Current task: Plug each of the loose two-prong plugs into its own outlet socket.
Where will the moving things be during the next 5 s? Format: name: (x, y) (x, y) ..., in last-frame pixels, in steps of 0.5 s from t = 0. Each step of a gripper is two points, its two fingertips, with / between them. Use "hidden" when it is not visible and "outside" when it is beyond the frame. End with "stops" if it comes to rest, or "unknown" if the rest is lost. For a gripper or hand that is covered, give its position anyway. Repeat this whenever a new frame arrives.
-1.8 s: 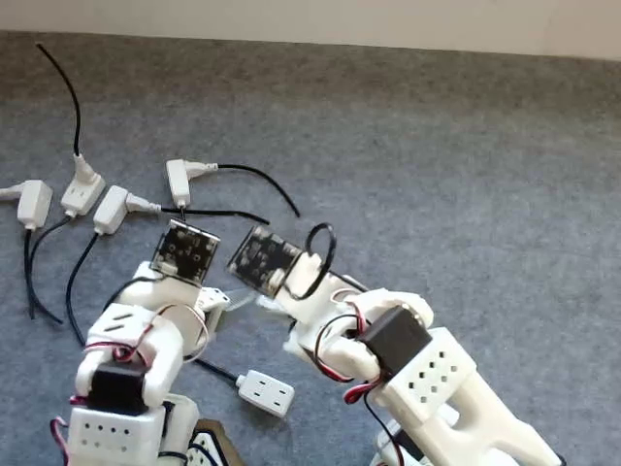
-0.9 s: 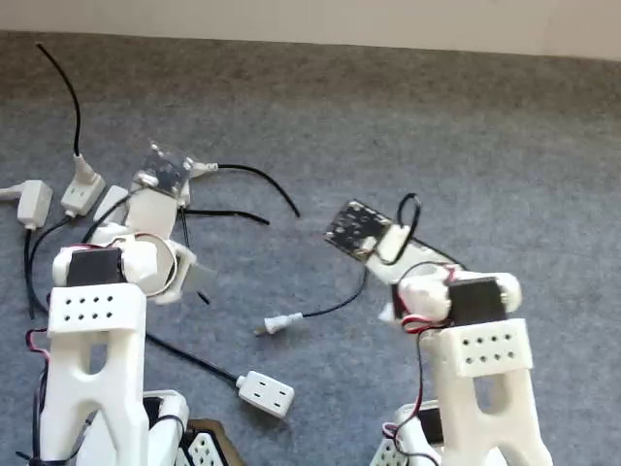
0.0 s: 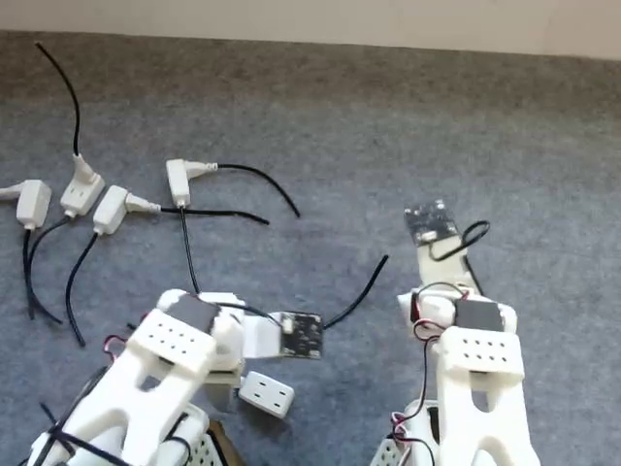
white outlet socket with black cord: (264, 392) (264, 392) (266, 380) (255, 338) (251, 316) (251, 313) (251, 313) (251, 313) (251, 313) hidden (253, 306)
white two-prong plug with black cord: (287, 339) (287, 339) (288, 331) (287, 334) (286, 340) (286, 340) (286, 340) (286, 340) (286, 341) (295, 333) (305, 313)
left gripper: (229, 355)/(222, 411) (262, 367)/(253, 422) (264, 367)/(256, 399) (254, 323)/(248, 358) (245, 301)/(243, 350) (221, 281)/(238, 336) (145, 224)/(226, 227) (112, 248)/(193, 226) (113, 248)/(194, 227) (119, 246)/(201, 230) (135, 247)/(220, 247)
right gripper: (427, 289)/(441, 284) (428, 295)/(441, 291) (423, 294)/(437, 290) (423, 295)/(437, 291) (418, 299)/(432, 294) (402, 306)/(417, 298) (350, 326)/(362, 304) (291, 349)/(293, 316) (285, 353)/(286, 325) (295, 343)/(297, 325) (304, 322)/(313, 306)

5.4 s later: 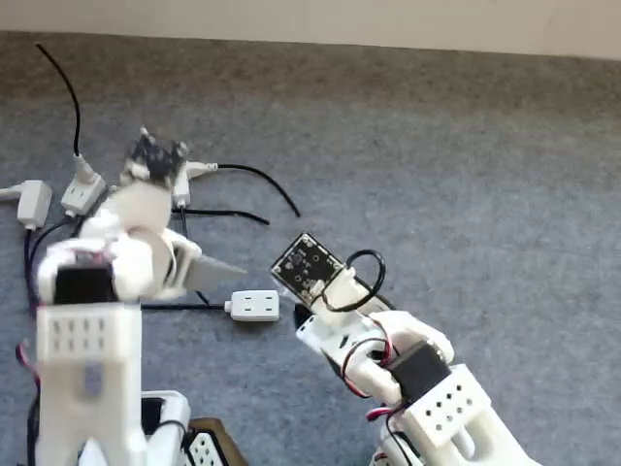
white two-prong plug with black cord: (297, 301) (283, 311) (272, 318) hidden hidden hidden (262, 274) (263, 280) (266, 287) stops
left gripper: (155, 254)/(245, 273) (165, 272)/(250, 295) (165, 280)/(246, 304) (124, 247)/(207, 260) (83, 214)/(168, 216) (54, 193)/(139, 190) (42, 192)/(126, 187) (31, 191)/(112, 184) stops
right gripper: (296, 311)/(308, 297) (281, 320)/(291, 305) (267, 323)/(277, 307) (261, 305)/(273, 290) (254, 286)/(268, 273) (252, 272)/(268, 265) (254, 269)/(273, 271) (255, 273)/(273, 277) (257, 278)/(276, 283) (258, 281)/(277, 285) (255, 283)/(274, 288)

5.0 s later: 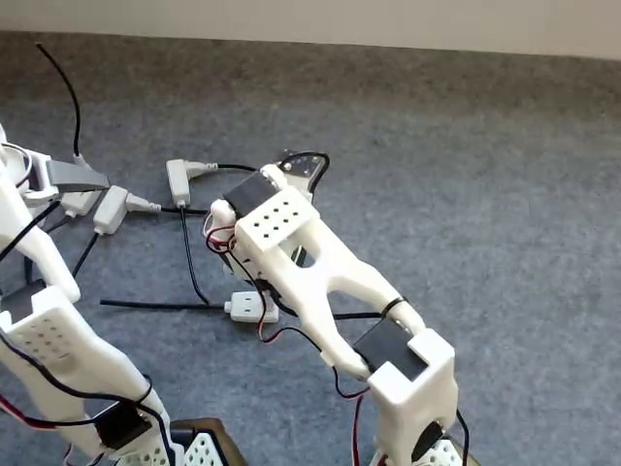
white outlet socket with black cord: (253, 307) (258, 310) (260, 312) (256, 312) (256, 312) (256, 312) (255, 312) (242, 281) (228, 227) (232, 212) (234, 215)
white two-prong plug with black cord: (265, 290) (262, 296) (265, 299) (264, 304) (263, 304) (261, 305) (267, 310) (265, 288) (252, 235) (259, 216) (258, 223)
left gripper: (29, 190)/(110, 183) (29, 190)/(110, 183) (32, 192)/(113, 191) (67, 204)/(137, 231) (142, 234)/(187, 288) (198, 271)/(215, 333) (239, 288)/(250, 335) (237, 266)/(247, 298) (221, 214)/(236, 242) (224, 199)/(243, 225) (219, 186)/(253, 211)
right gripper: (255, 283)/(274, 288) (253, 290)/(273, 294) (250, 279)/(282, 285) (267, 234)/(318, 236) (364, 315)/(394, 296) (400, 314)/(424, 307) (402, 318)/(425, 313) stops

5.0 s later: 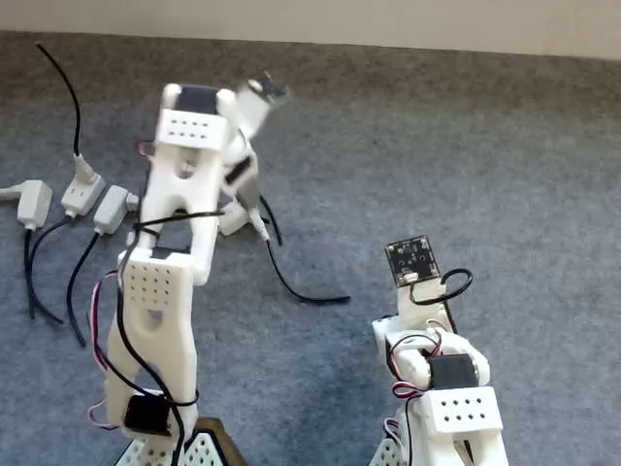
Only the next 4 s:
left gripper: (219, 186)/(253, 211) (155, 103)/(203, 99) (144, 121)/(188, 116) (148, 201)/(191, 208) (151, 288)/(186, 299) (162, 318)/(185, 325) (167, 330)/(180, 335) stops
right gripper: (402, 319)/(425, 314) (406, 317)/(433, 313) (404, 302)/(437, 299) (406, 285)/(441, 284) (410, 286)/(446, 286) (429, 313)/(466, 315) (463, 332)/(496, 341) (483, 342)/(514, 353) (483, 342)/(514, 353)

